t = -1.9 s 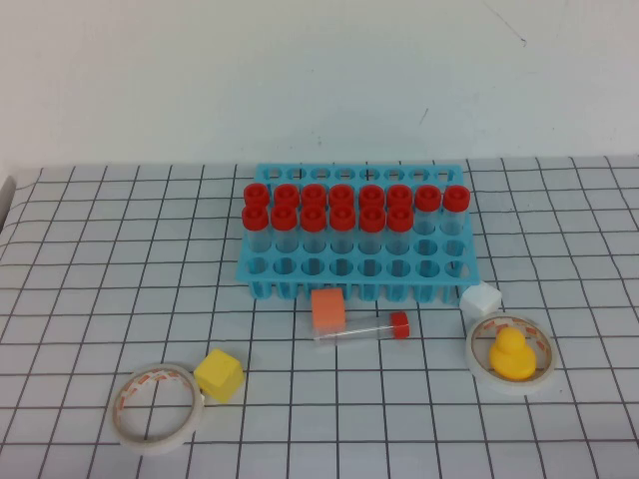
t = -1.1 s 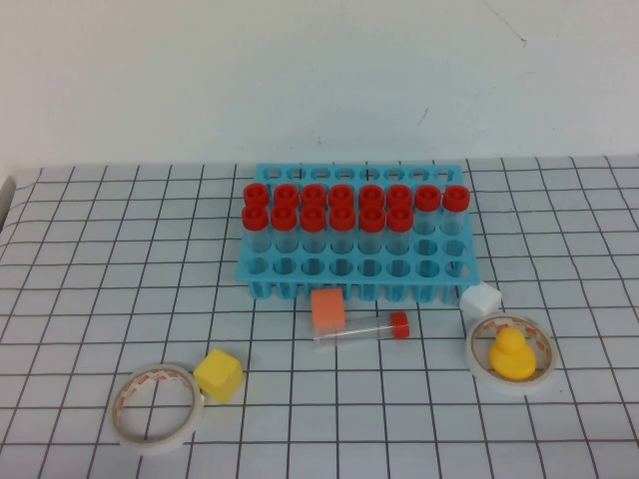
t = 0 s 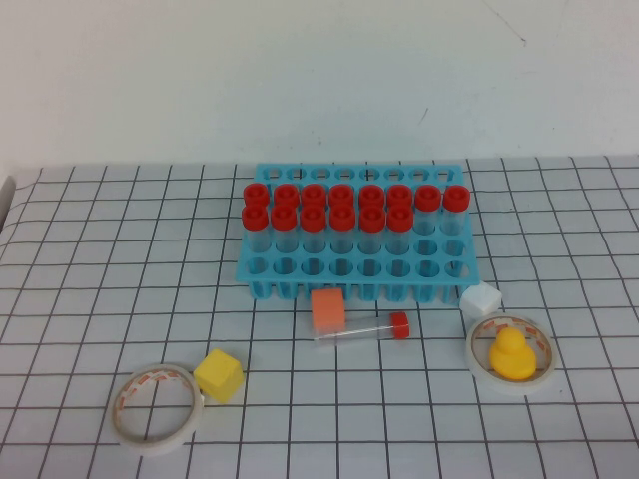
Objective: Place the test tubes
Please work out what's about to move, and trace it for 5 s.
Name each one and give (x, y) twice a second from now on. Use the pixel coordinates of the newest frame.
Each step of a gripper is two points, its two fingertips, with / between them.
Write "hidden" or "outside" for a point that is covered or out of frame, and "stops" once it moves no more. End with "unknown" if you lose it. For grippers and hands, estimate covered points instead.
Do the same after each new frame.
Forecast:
clear test tube with red cap: (362, 328) (362, 328) (362, 328) (362, 328) (362, 328) (362, 328) (362, 328) (362, 328) (363, 330) (365, 339) (367, 347)
left gripper: outside outside outside (204, 394)/(236, 340) (294, 401)/(314, 354) (329, 396)/(344, 351) (325, 387)/(339, 343) (323, 387)/(338, 342) (327, 397)/(340, 349) (332, 422)/(343, 370) (338, 446)/(347, 391)

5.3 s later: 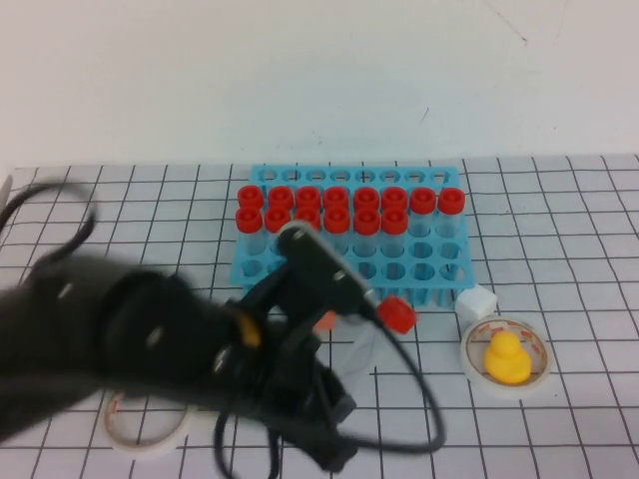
clear test tube with red cap: (368, 352) (379, 374) (389, 359) (398, 321) (407, 282) (408, 278) (410, 274) (411, 270) (412, 269) (414, 265) (421, 250)
left gripper: (341, 461)/(348, 404) (374, 444)/(353, 412) (398, 431)/(370, 398) (417, 422)/(394, 368) (435, 412)/(417, 339) (362, 432)/(357, 329) (288, 451)/(298, 318) (230, 467)/(250, 309) outside outside outside
right gripper: outside (609, 331)/(624, 298) (553, 312)/(571, 279) (460, 279)/(483, 246) (367, 245)/(395, 214) (372, 239)/(397, 210) (377, 233)/(398, 207) (382, 228)/(400, 204) (383, 227)/(401, 203) (384, 226)/(403, 201) (391, 214)/(411, 190)

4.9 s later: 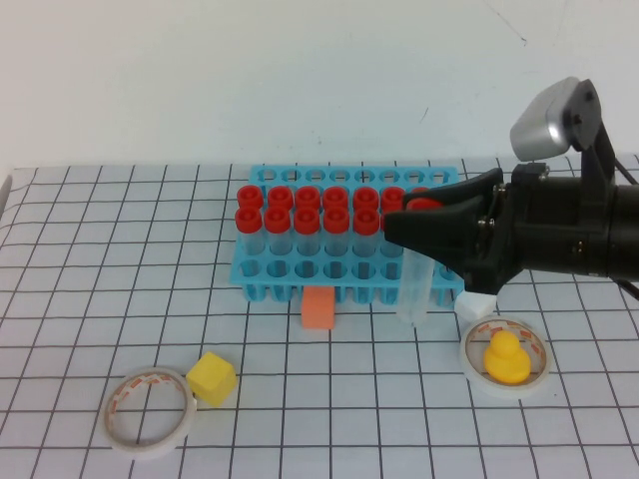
clear test tube with red cap: (417, 261) (436, 202) (439, 185) (429, 211) (429, 213) (427, 219) (424, 229) (421, 243) stops
right gripper: (385, 226)/(404, 201) (411, 166)/(439, 148) (418, 152)/(448, 137) (407, 181)/(434, 165) (407, 183)/(435, 167) (404, 188)/(431, 173) (401, 193)/(430, 177) (400, 195)/(435, 177) (430, 134)/(445, 118) outside outside

